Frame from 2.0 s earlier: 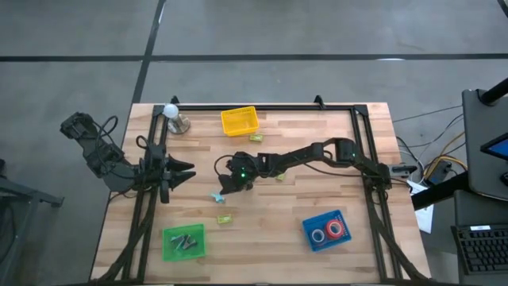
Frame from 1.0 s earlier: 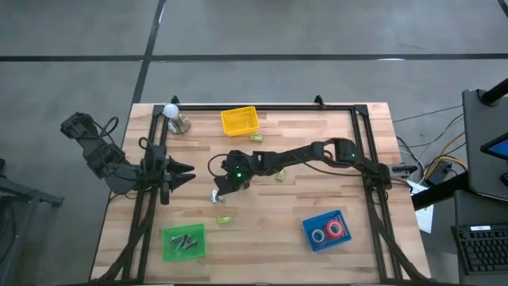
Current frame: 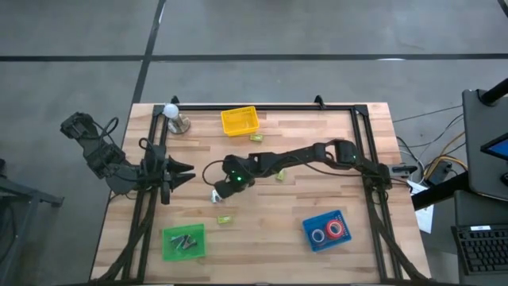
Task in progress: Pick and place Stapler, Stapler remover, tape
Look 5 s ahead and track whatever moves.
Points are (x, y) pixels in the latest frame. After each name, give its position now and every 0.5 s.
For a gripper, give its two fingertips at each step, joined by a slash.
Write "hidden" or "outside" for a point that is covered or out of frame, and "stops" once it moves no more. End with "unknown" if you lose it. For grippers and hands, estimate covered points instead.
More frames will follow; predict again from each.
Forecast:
light blue staple remover: (217, 196) (217, 197) (217, 198) (215, 197) (213, 197) (204, 187) (196, 176) (193, 175) (192, 175) (191, 176) (189, 180)
robot's left gripper: (193, 168)/(195, 174) (193, 167)/(194, 173) (193, 167)/(194, 174) (193, 167)/(194, 174) (193, 176)/(193, 183) (187, 200)/(185, 207) (188, 200)/(186, 207) (192, 185)/(190, 192) (193, 181)/(191, 187) stops
robot's right gripper: (219, 195)/(225, 193) (218, 195)/(224, 192) (221, 196)/(226, 193) (223, 198)/(226, 196) (217, 195)/(217, 195) (206, 180)/(206, 180) (202, 172)/(202, 172) (201, 172)/(201, 172) (198, 173)/(198, 173) stops

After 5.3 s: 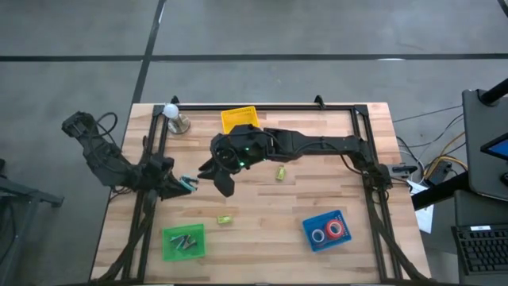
light blue staple remover: (188, 183) (175, 224) (178, 234) (182, 245) stops
robot's left gripper: (190, 191)/(190, 192) (172, 230)/(172, 230) (171, 245)/(171, 246) (177, 242)/(178, 247) (212, 183)/(215, 187) (215, 175)/(218, 179) (206, 158)/(206, 164) (189, 159)/(187, 166) (182, 158)/(179, 165) (183, 153)/(181, 160) (182, 151)/(181, 157)
robot's right gripper: (198, 175)/(199, 170) (211, 175)/(214, 165) (223, 176)/(226, 165) (237, 178)/(239, 167) (274, 182)/(276, 172) (282, 195)/(282, 185) (257, 183)/(259, 173) (268, 186)/(274, 176) (275, 184)/(277, 168) stops

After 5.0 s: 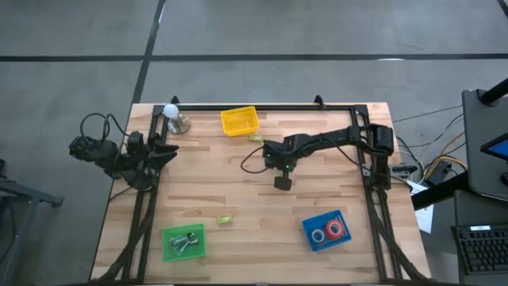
robot's right gripper: (278, 184)/(280, 168) (289, 185)/(291, 172) (287, 186)/(289, 175) (284, 182)/(285, 176) (266, 163)/(267, 159) (244, 131)/(247, 128) (247, 120)/(251, 119) (247, 119)/(253, 118) (247, 125)/(255, 119) (256, 152)/(258, 142) (258, 146)/(261, 136)

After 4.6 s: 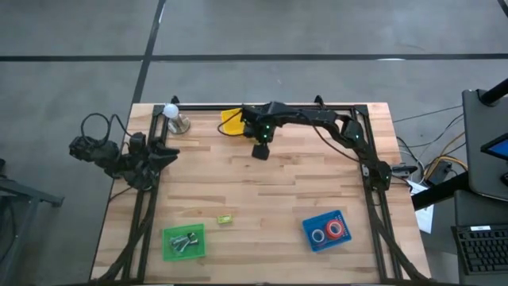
robot's left gripper: (184, 155)/(182, 160) (184, 156)/(182, 161) (184, 156)/(182, 161) (184, 156)/(182, 161) (180, 153)/(177, 157) (181, 154)/(177, 157) (208, 204)/(210, 209) (224, 208)/(228, 222) (223, 214)/(226, 227) (223, 213)/(226, 220) (228, 208)/(230, 212)
robot's right gripper: (258, 153)/(260, 144) (257, 144)/(259, 134) (256, 141)/(259, 132) (256, 144)/(260, 137) (254, 160)/(255, 159) (251, 166)/(251, 166) (283, 160)/(283, 160) (304, 171)/(304, 171) (308, 173)/(308, 173) (312, 175)/(312, 175) (320, 179)/(319, 179)

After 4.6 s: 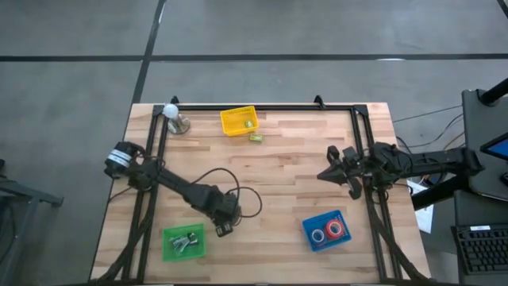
robot's left gripper: (224, 213)/(226, 218) (231, 204)/(234, 208) (249, 158)/(253, 160) (236, 113)/(241, 112) (241, 116)/(246, 114) (240, 123)/(246, 121) (245, 114)/(255, 114) (258, 130)/(260, 139) (255, 139)/(254, 149) (258, 133)/(257, 143) (260, 130)/(259, 139)

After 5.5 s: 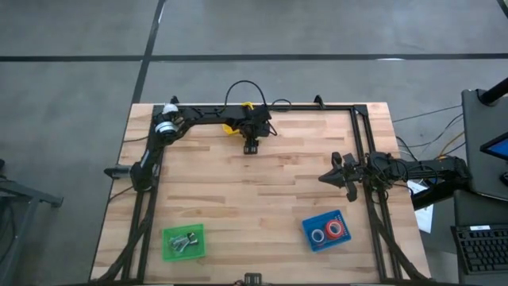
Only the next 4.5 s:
robot's left gripper: (256, 134)/(256, 143) (259, 135)/(259, 140) (244, 113)/(249, 115) (232, 117)/(237, 116) (228, 122)/(234, 120) (228, 120)/(239, 118) (224, 123)/(235, 121) (236, 134)/(244, 138) (244, 166)/(245, 166) (212, 175)/(211, 176)

